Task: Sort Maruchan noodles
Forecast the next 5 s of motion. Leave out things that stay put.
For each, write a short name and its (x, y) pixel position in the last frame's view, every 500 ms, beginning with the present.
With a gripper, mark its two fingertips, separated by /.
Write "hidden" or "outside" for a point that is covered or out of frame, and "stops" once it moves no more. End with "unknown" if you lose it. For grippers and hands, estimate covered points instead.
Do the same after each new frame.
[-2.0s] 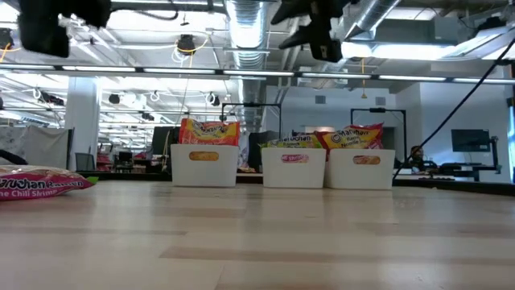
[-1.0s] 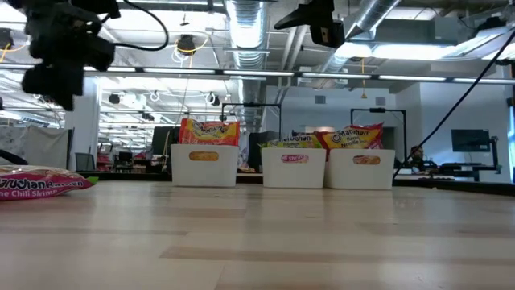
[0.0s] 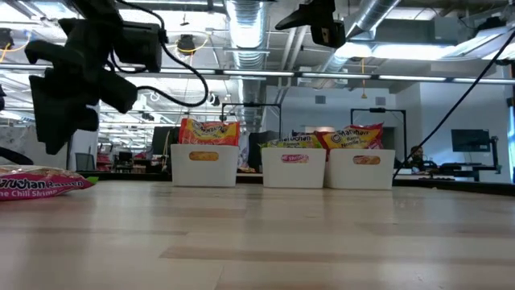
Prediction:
pink and green noodle packet: (28, 182) (23, 183) (37, 164) (50, 144) (81, 121) (138, 91) (187, 80) (215, 76) (232, 69) (232, 68) (226, 71)
robot's left gripper: (51, 150)/(44, 139) (36, 177)/(24, 168) (20, 180)/(16, 177) (67, 155)/(66, 154) (94, 117)/(93, 116) (147, 77)/(147, 76) (197, 65)/(197, 65) (226, 54)/(225, 54) (241, 46)/(240, 46) (246, 41)/(245, 41) (242, 43)/(241, 44)
robot's right gripper: outside/(278, 28) outside/(278, 28) outside/(278, 28) outside/(277, 24) outside/(275, 13) outside/(264, 23) (250, 1)/(261, 28) (257, 7)/(268, 34) (258, 10)/(269, 36) (256, 27)/(268, 51) (253, 48)/(258, 59)

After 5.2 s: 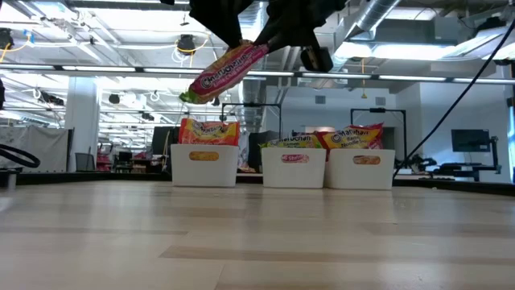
pink and green noodle packet: (225, 72) (226, 80) (231, 86) (239, 90) (256, 86) (281, 87) (288, 105) (287, 119) (287, 133) (292, 140) (295, 142)
robot's left gripper: (240, 46)/(238, 46) (238, 51)/(236, 50) (237, 53)/(236, 52) (214, 61)/(212, 60) (206, 46)/(205, 43) (201, 1)/outside (191, 0)/outside (191, 7)/(192, 5) (190, 9)/(191, 7) stops
robot's right gripper: (254, 52)/(256, 56) (259, 56)/(259, 57) (260, 57)/(260, 58) (261, 56)/(262, 57) (274, 57)/(275, 58) (295, 63)/(296, 64) (300, 85)/(301, 85) (297, 110)/(297, 111) (299, 119)/(302, 120) (309, 117)/(318, 122) (286, 90)/(294, 96)

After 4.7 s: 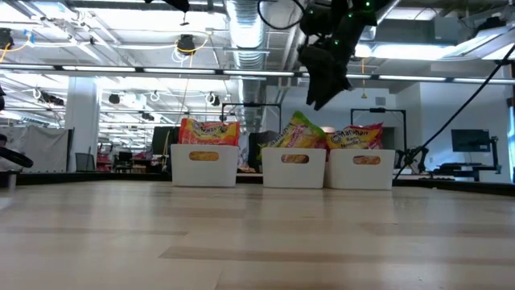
pink and green noodle packet: (295, 142) (295, 142) (295, 142) (295, 142) (295, 142) (294, 142) (293, 136) (290, 131) (282, 128) (284, 142) (289, 147)
robot's left gripper: (187, 11)/(188, 9) (187, 11)/(188, 9) (190, 16)/(191, 14) (186, 22)/(187, 19) (186, 21)/(186, 19) (186, 21)/(186, 19) (183, 23)/(184, 21) (183, 23)/(183, 21) (180, 25)/(181, 23) (177, 26)/(178, 24) (176, 27)/(176, 25)
robot's right gripper: (307, 105)/(315, 111) (285, 87)/(293, 93) (273, 70)/(281, 78) (279, 103)/(286, 110) (285, 114)/(292, 121) (290, 123)/(297, 128) (295, 132)/(297, 133) (293, 111)/(294, 111) (281, 107)/(281, 107) (287, 128)/(288, 129) (295, 134)/(298, 134)

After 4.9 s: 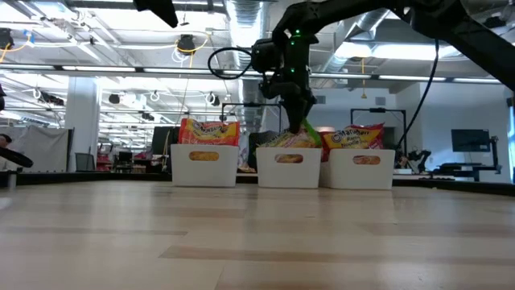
robot's left gripper: (176, 27)/(176, 25) (176, 27)/(177, 25) (176, 27)/(177, 25) (176, 27)/(177, 25) (176, 27)/(177, 25) (173, 16)/(174, 13) (158, 7)/(158, 3) (131, 20)/(129, 15) (120, 53)/(117, 49) (133, 87)/(132, 84) (140, 87)/(139, 84)
robot's right gripper: (295, 134)/(298, 134) (298, 119)/(304, 120) (291, 105)/(299, 110) (306, 143)/(313, 144) (309, 141)/(316, 143) (290, 90)/(296, 95) (272, 45)/(276, 54) (264, 29)/(268, 43) outside/(264, 17) outside/(277, 5) outside

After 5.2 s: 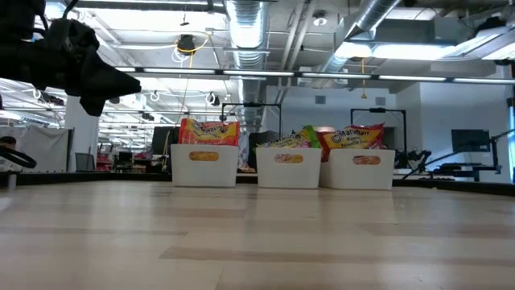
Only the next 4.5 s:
robot's right gripper: outside (402, 18)/(394, 34) (409, 63)/(401, 77) (403, 83)/(397, 98) (402, 91)/(397, 105) stops

